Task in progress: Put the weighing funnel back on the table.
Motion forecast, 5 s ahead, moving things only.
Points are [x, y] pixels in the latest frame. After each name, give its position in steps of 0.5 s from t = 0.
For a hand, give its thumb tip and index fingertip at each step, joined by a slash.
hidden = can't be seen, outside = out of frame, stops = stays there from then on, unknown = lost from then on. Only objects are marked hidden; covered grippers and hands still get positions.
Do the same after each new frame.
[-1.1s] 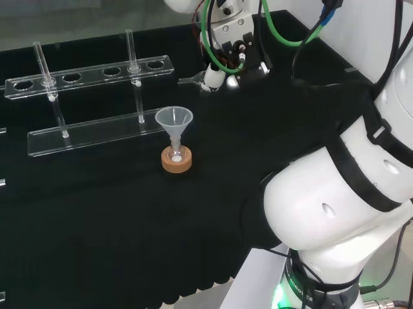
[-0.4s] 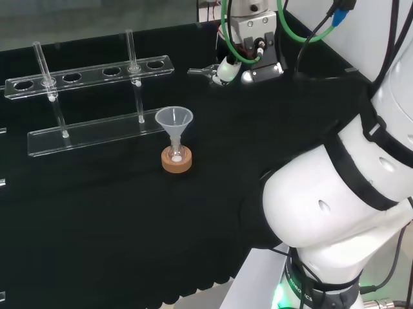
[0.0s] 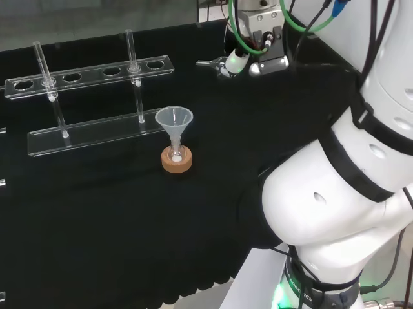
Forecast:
glass weighing funnel: [216, 64] [218, 66] [214, 73] [210, 84] [208, 96] [207, 101] [206, 104] [205, 107] stops
robot hand: [225, 73]/[227, 58] [227, 73]/[229, 59] [222, 79]/[224, 66] [217, 90]/[219, 77] [215, 100]/[217, 88] [215, 105]/[216, 93] [212, 108]/[213, 96] [211, 110]/[212, 99] [211, 112]/[212, 100] stops

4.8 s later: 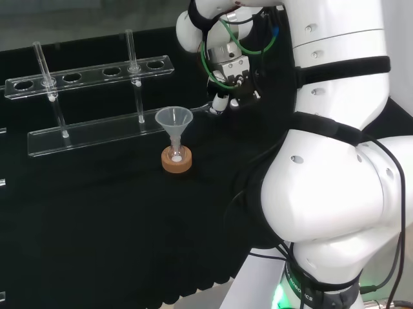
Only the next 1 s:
robot hand: [214, 112]/[212, 98] [216, 111]/[212, 97] [213, 100]/[209, 80]

